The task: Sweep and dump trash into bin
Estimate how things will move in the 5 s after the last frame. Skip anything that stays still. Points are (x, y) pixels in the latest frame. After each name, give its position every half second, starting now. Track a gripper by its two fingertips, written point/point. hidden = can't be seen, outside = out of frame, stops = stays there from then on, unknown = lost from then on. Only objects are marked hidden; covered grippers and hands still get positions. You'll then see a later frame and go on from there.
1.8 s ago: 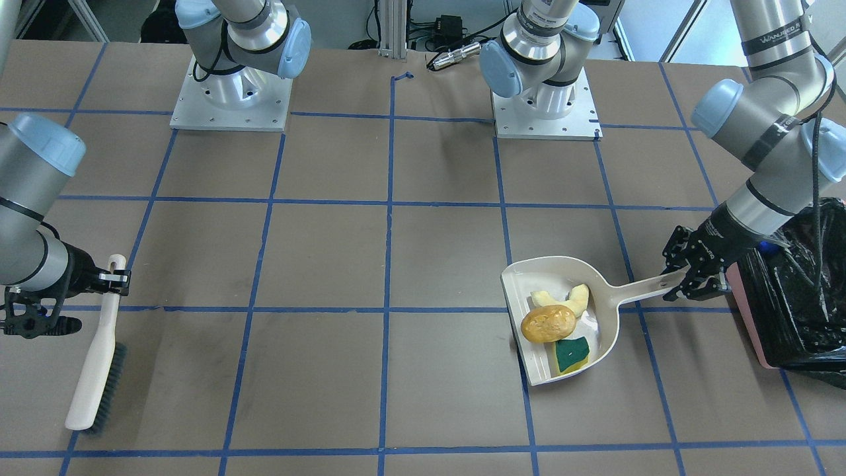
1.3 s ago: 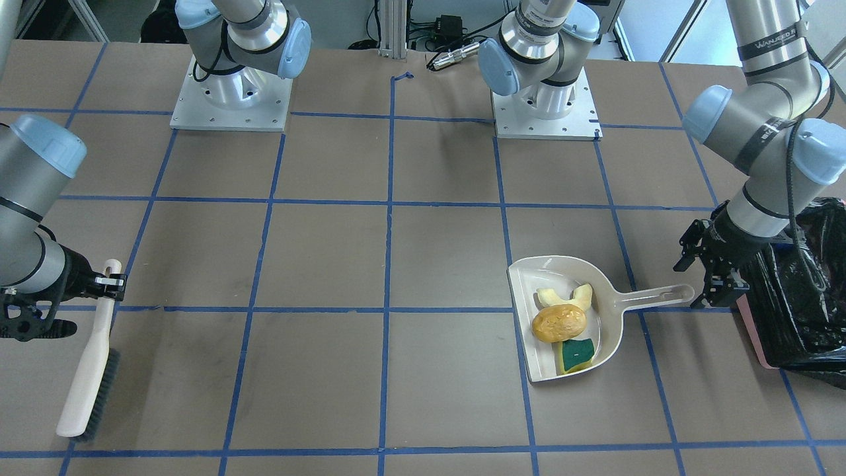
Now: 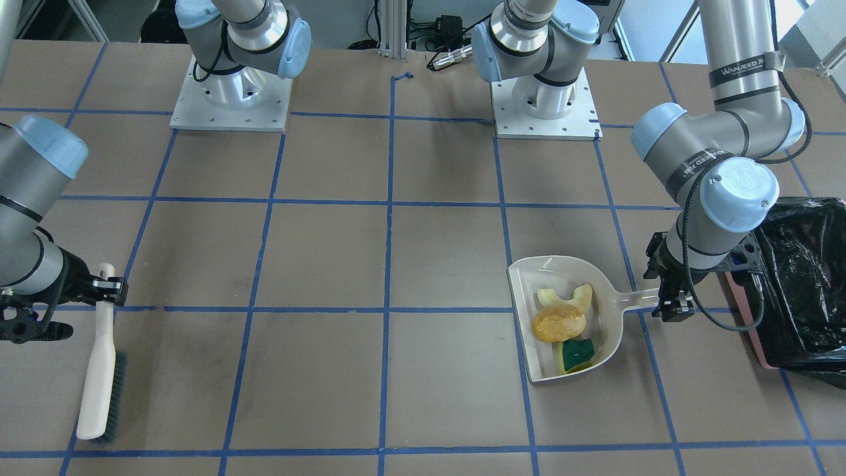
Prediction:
white dustpan: (576, 315) (576, 314) (576, 313) (575, 312) (567, 312) (614, 283) (675, 247) (736, 211) (775, 200) (805, 199) (836, 197)
golden-brown potato: (558, 323) (554, 318) (550, 314) (547, 312) (544, 318) (593, 289) (655, 253) (717, 216) (762, 205) (801, 204) (841, 202)
pale curved food scrap: (566, 299) (565, 296) (564, 294) (562, 292) (554, 293) (600, 265) (660, 228) (719, 192) (763, 180) (801, 178) (839, 175)
green and yellow sponge: (575, 354) (571, 350) (567, 345) (564, 342) (560, 349) (608, 321) (669, 284) (730, 248) hidden hidden hidden
robot's left gripper: (647, 280)/(655, 315) (646, 288)/(654, 323) (647, 290)/(654, 322) (646, 299)/(649, 315) (638, 304)/(641, 320) (650, 303)/(654, 320) (718, 274)/(721, 291) (810, 226)/(814, 242) outside outside outside
robot's right gripper: (121, 300)/(96, 300) (102, 315)/(62, 315) (94, 302)/(30, 302) (103, 269)/(38, 269) (117, 260)/(52, 260) (134, 239)/(68, 238) (169, 216)/(105, 213) (189, 181)/(125, 177) (185, 158)/(118, 153) (222, 158)/(155, 153) (253, 163)/(187, 159)

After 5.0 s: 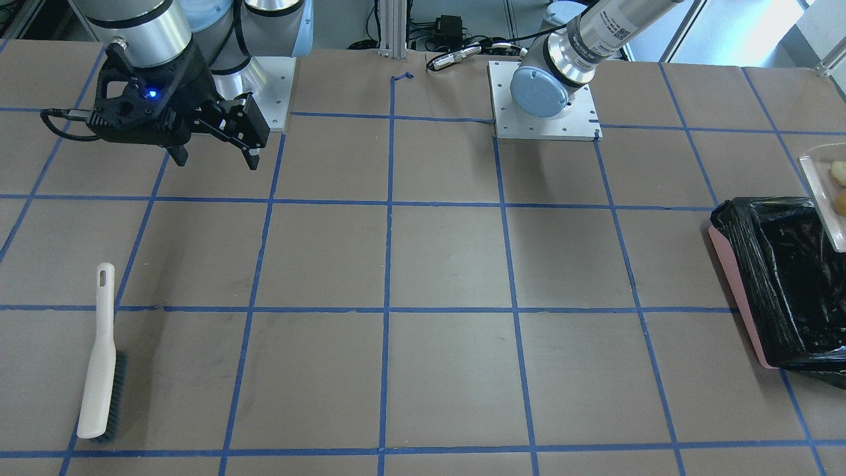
golden-brown potato: (843, 202) hidden hidden hidden hidden (813, 279) hidden hidden hidden hidden hidden
pale curved food scrap: (842, 175) hidden hidden hidden hidden hidden hidden (794, 274) stops
robot's right gripper: (253, 165)/(187, 161) (240, 180)/(173, 176) (208, 191)/(142, 185) (214, 189)/(148, 185) (220, 188)/(154, 185) (214, 186)/(146, 183) (212, 179)/(144, 176) stops

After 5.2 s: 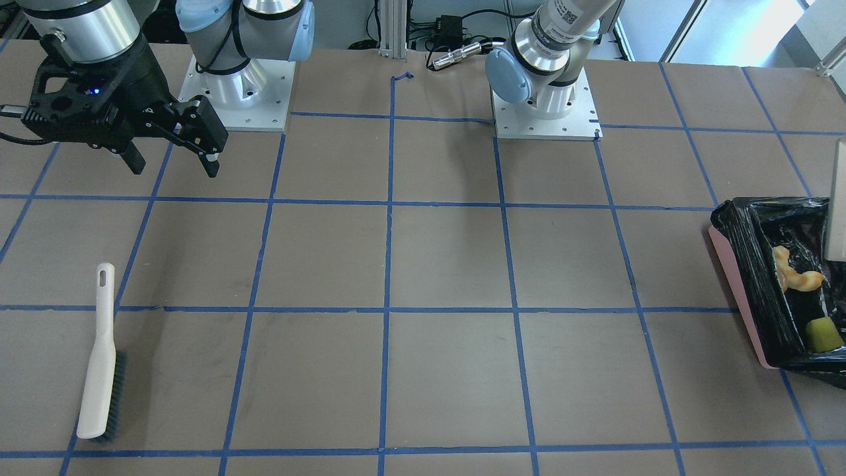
white dustpan: (842, 206) (785, 226) (720, 274) (677, 332) (646, 377) (621, 402) (593, 385) (566, 366) (563, 368) stops
robot's left gripper: outside outside (824, 303)/(822, 323) (775, 344)/(781, 365) (737, 363)/(743, 384) (708, 386)/(715, 407) (663, 383)/(667, 404) (647, 356)/(649, 375) (650, 370)/(654, 390) (643, 368)/(647, 387) (635, 360)/(638, 379)

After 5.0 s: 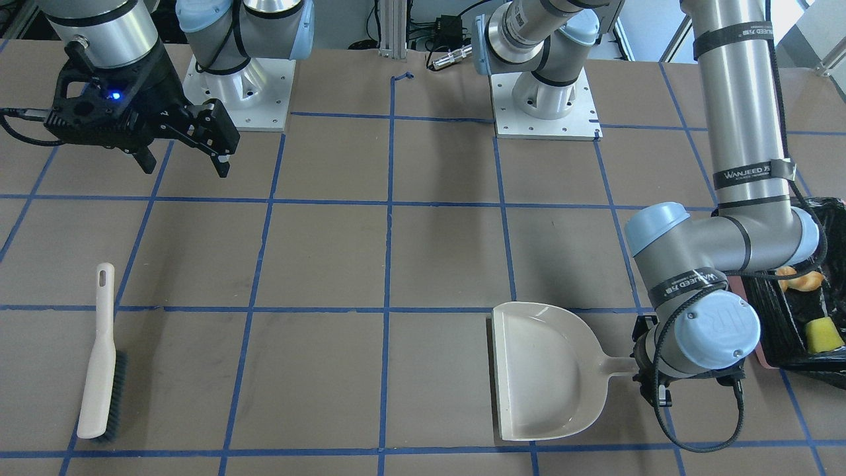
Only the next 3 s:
robot's left gripper: (634, 360)/(637, 379) (641, 356)/(647, 391) (673, 341)/(688, 398) (763, 283)/(788, 348) (782, 208)/(759, 262) (682, 231)/(623, 255) (586, 238)/(522, 240)

